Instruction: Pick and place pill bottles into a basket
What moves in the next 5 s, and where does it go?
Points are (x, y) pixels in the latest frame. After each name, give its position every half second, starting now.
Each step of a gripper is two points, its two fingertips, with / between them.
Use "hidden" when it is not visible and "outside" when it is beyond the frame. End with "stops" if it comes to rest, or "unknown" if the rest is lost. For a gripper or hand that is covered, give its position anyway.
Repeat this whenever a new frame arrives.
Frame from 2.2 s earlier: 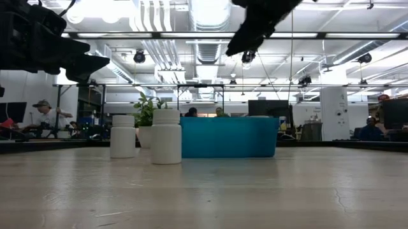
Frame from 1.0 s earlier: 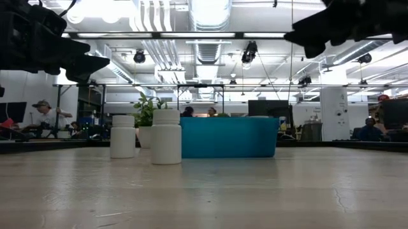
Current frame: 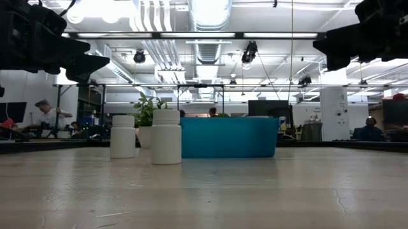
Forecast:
robot's left gripper: (106, 63)/(88, 53) (106, 63)/(88, 54) (106, 63)/(88, 53) (106, 63)/(88, 53) (106, 63)/(88, 53) (107, 57)/(90, 46) (107, 57)/(89, 46) (110, 58)/(97, 49) (111, 59)/(102, 51) (114, 47)/(105, 38) (122, 52)/(112, 43)
robot's right gripper: (324, 35)/(313, 43) (328, 36)/(316, 43) (333, 23)/(323, 30) (334, 39)/(327, 43) (331, 46)/(331, 46) stops

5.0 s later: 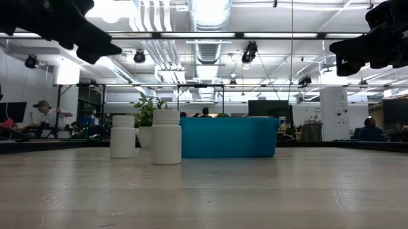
robot's left gripper: (122, 52)/(112, 43) (133, 53)/(124, 46) (132, 45)/(123, 37) (133, 69)/(125, 68) (138, 52)/(132, 50) (140, 63)/(135, 59) (145, 94)/(138, 91) (151, 88)/(143, 82) (153, 73)/(141, 64) (158, 91)/(141, 82) (167, 98)/(150, 90)

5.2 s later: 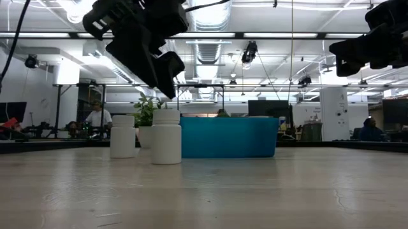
white pill bottle: (166, 137) (166, 137) (166, 137) (166, 137) (167, 137) (167, 137) (169, 137) (170, 137) (172, 134) (181, 124) (197, 107)
robot's left gripper: (173, 91)/(156, 82) (173, 97)/(153, 89) (177, 104)/(158, 99) (177, 106)/(159, 102) (176, 107)/(158, 103) (179, 111)/(161, 108) (187, 130)/(169, 129) (187, 122)/(169, 120) (184, 122)/(172, 120) (193, 99)/(182, 97) (206, 55)/(199, 55)

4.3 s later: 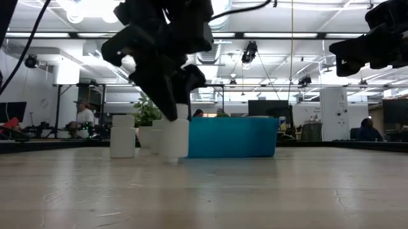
white pill bottle: (174, 131) (190, 114) (206, 96) (217, 89) (221, 98) (224, 106) (223, 114) (225, 128) (222, 134) stops
robot's left gripper: (187, 116)/(175, 114) (200, 67)/(191, 65) (213, 71)/(208, 72) (222, 72)/(217, 72) (224, 88)/(219, 89) (230, 95)/(225, 95) (229, 98)/(223, 98) (232, 117)/(227, 117) (231, 123)/(225, 123) stops

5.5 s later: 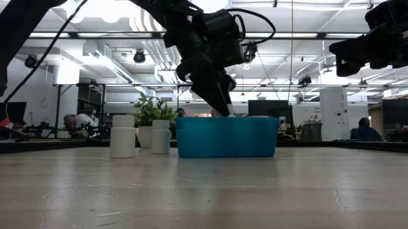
white pill bottle: (225, 124) (222, 126) (226, 131) (228, 135) (225, 136) stops
robot's left gripper: (232, 114)/(227, 113) (229, 116)/(224, 115) (231, 113)/(227, 112) (236, 128)/(232, 127) (231, 128)/(226, 127) (234, 129)/(225, 128) (236, 125)/(228, 123) (234, 113)/(226, 110) (212, 73)/(204, 70) (188, 70)/(181, 69) (174, 87)/(169, 90)

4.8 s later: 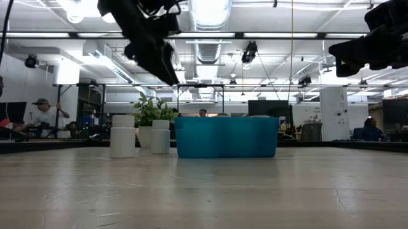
robot's left gripper: (179, 79)/(174, 81) (172, 96)/(167, 100) (168, 105)/(163, 108) (165, 108)/(158, 110) (164, 105)/(156, 104) (162, 98)/(155, 96) (170, 120)/(164, 118) (170, 114)/(163, 111) (167, 112)/(160, 108) (165, 121)/(158, 117) (168, 124)/(161, 121)

